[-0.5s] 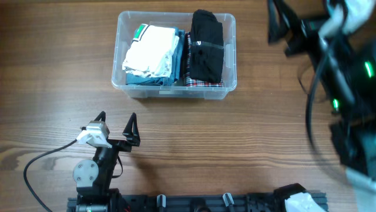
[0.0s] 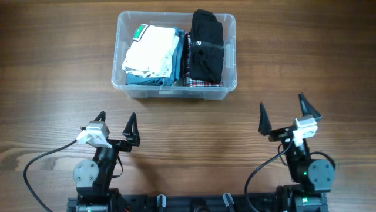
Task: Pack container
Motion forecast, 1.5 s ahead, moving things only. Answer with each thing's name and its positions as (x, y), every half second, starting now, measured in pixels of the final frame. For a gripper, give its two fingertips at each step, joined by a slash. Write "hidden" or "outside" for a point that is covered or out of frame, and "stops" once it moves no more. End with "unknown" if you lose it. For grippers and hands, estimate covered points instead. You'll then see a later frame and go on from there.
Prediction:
robot's right gripper: (263, 105)/(298, 96) (259, 114)/(292, 106) stops

